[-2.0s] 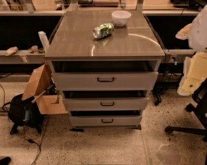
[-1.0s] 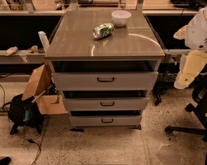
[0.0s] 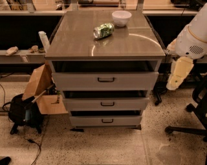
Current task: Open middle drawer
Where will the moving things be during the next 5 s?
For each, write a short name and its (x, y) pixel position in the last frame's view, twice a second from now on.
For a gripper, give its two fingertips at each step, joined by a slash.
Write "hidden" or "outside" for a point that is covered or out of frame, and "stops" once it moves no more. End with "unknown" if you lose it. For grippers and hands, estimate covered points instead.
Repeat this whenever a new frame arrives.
robot gripper: (168, 48)/(171, 88) (164, 57)/(168, 95) (162, 63)/(167, 100) (160, 67)/(167, 104) (158, 72)/(167, 108) (155, 76)/(166, 110) (152, 80)/(165, 112) (150, 82)/(163, 113) (148, 83)/(160, 115) (147, 85)/(158, 116) (147, 85)/(157, 117)

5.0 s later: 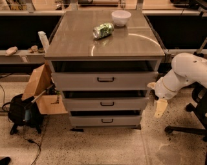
robot gripper: (147, 85)/(157, 117) (147, 88)/(154, 121) (142, 92)/(150, 126) (134, 95)/(151, 128) (131, 97)/(151, 129) (131, 98)/(150, 129) (131, 98)/(149, 129) (133, 98)/(146, 128) (134, 98)/(145, 128) (131, 98)/(142, 127) (128, 97)/(138, 125)

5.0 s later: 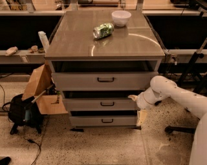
gray drawer with black handle: (106, 101) (106, 101) (106, 101) (106, 101) (106, 101) (106, 101) (106, 101) (106, 102) (106, 103) (106, 105) (106, 106)
robot gripper: (128, 97)/(138, 125) (126, 95)/(136, 123) (126, 95)/(134, 123) (128, 94)/(132, 122) (129, 93)/(132, 121) (129, 95)/(130, 122) (128, 96)/(129, 121) (127, 98)/(127, 117) (127, 101)/(127, 115) (127, 104)/(126, 113) (127, 105)/(126, 112)

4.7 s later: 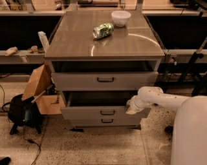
robot gripper: (127, 105)/(126, 112) (127, 105)/(126, 112) (127, 107)/(127, 113) (127, 109)/(127, 115) (127, 111)/(127, 117) (127, 112)/(127, 117) (127, 110)/(128, 119) (128, 104)/(129, 123) (129, 98)/(132, 129) (128, 96)/(131, 126) (129, 94)/(131, 124)

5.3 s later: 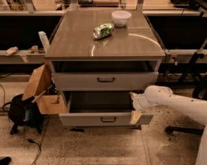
gray drawer with black handle: (106, 109) (106, 109) (106, 109) (106, 109) (106, 109) (106, 110) (106, 112) (106, 114) (106, 115) (106, 117) (106, 117)
robot gripper: (130, 93)/(132, 123) (128, 97)/(129, 118) (127, 104)/(127, 111) (127, 105)/(127, 107) (127, 107)/(127, 108) (128, 110)/(128, 112) (129, 113)/(130, 116) (131, 117)/(131, 119) (131, 119)/(132, 123) (133, 122)/(134, 126) (134, 124)/(135, 128)

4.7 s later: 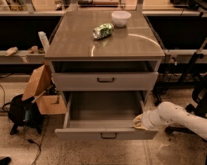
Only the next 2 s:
robot gripper: (134, 122)/(135, 126) (134, 125)/(135, 129) (134, 124)/(135, 132) (133, 121)/(136, 136) (133, 118)/(137, 139)

